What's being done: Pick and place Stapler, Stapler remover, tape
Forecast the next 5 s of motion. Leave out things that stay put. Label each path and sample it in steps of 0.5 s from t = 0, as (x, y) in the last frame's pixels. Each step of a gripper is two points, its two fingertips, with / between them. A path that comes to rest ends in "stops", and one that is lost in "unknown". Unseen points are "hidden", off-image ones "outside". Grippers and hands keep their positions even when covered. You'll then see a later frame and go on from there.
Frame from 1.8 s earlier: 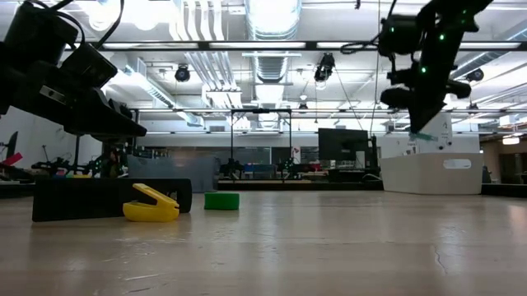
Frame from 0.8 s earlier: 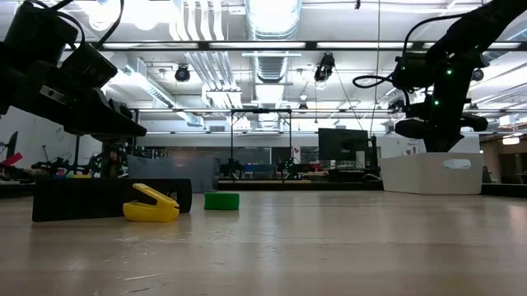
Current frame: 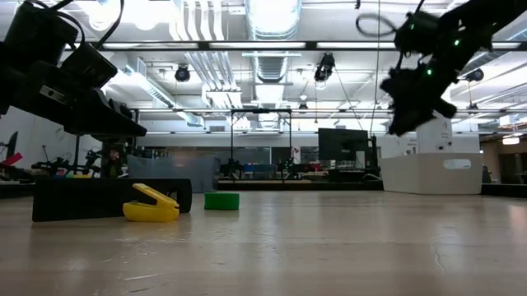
robot's left gripper: (143, 133)/(142, 133) (143, 133)/(142, 133) (143, 133)/(142, 133) (143, 133)/(142, 133) (143, 133)/(142, 133) (141, 136)/(140, 136) (159, 70)/(158, 69) (160, 116)/(161, 106) (172, 122)/(171, 106) (180, 177)/(180, 174) (173, 195)/(173, 195)
robot's right gripper: (393, 137)/(399, 138) (362, 94)/(362, 94) (416, 30)/(416, 30) (437, 9)/(437, 9) (446, 24)/(445, 24) (442, 41)/(441, 41) stops

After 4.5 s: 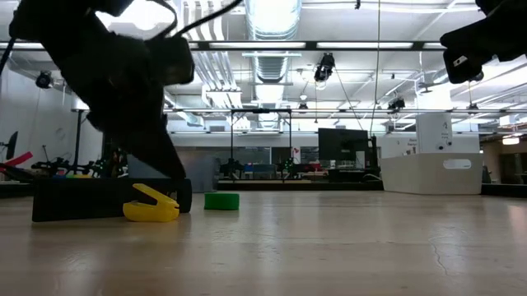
black stapler: (112, 198) (113, 197) (129, 178) (153, 137) (166, 120) (180, 129) (180, 153) (181, 164) (181, 173) (181, 181) (181, 181)
robot's left gripper: (180, 177)/(180, 174) (173, 195)/(173, 195) (186, 174)/(186, 174) (198, 125)/(199, 125) (196, 108)/(197, 108) (204, 124)/(205, 125) (205, 156)/(206, 158) (205, 160)/(206, 162) (201, 165)/(202, 167) (198, 166)/(201, 169) (210, 150)/(214, 153)

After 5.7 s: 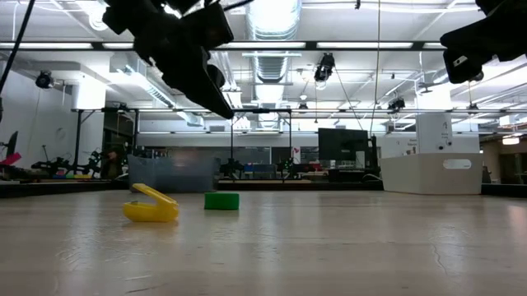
green tape roll: (221, 201) (221, 201) (221, 201) (222, 201) (226, 192) (218, 146) (207, 128) (202, 142) (196, 157) hidden hidden
robot's left gripper: (230, 117)/(224, 112) (231, 166)/(222, 165) (234, 200)/(224, 204) (234, 201)/(228, 205) (232, 201)/(229, 203) (224, 147)/(226, 151) (208, 106)/(212, 108) (199, 134)/(204, 136) (196, 160)/(200, 163) (196, 163)/(201, 166) (193, 160)/(203, 168)

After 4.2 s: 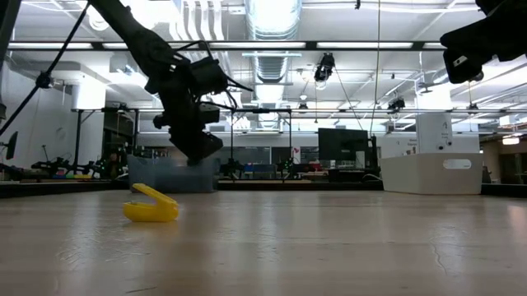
robot's left gripper: (196, 161)/(200, 164) (194, 163)/(201, 167) (195, 151)/(206, 159) (194, 107)/(205, 109) (206, 77)/(212, 71) (207, 58)/(206, 48) (203, 38)/(196, 22) (210, 59)/(199, 43) (189, 118)/(164, 106) (177, 185)/(152, 185) (177, 204)/(154, 208)

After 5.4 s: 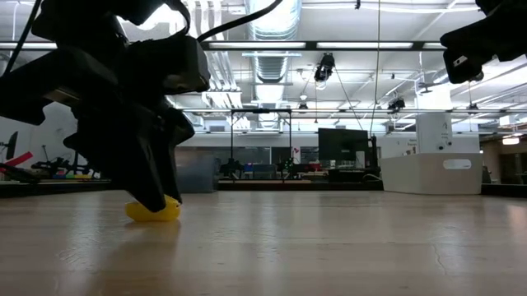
yellow staple remover: (154, 206) (168, 202) (198, 150) (196, 122) (196, 141) (196, 170) (198, 183) stops
robot's left gripper: (173, 206)/(158, 208) (181, 202)/(174, 204) (205, 149)/(204, 151) (202, 104)/(205, 106) (196, 142)/(199, 145) (196, 167)/(200, 171) (199, 161)/(206, 167) (222, 125)/(223, 125) (231, 82)/(230, 82) (185, 81)/(185, 80) (151, 75)/(151, 74)
robot's right gripper: (441, 42)/(441, 42) (441, 42)/(441, 42) (441, 42)/(441, 42) (441, 42)/(441, 42) (441, 42)/(441, 42) (441, 42)/(441, 42) (441, 42)/(441, 42) (441, 42)/(441, 42) (441, 42)/(441, 42) (437, 14)/(437, 14) (427, 49)/(427, 49)

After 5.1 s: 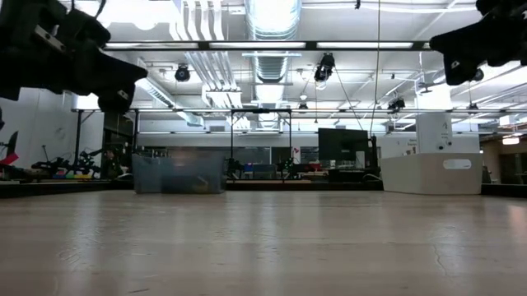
robot's left gripper: (145, 73)/(144, 72) (125, 64)/(124, 64) (123, 82)/(122, 81) stops
robot's right gripper: (428, 46)/(428, 46) (433, 60)/(433, 61) (434, 76)/(434, 76) stops

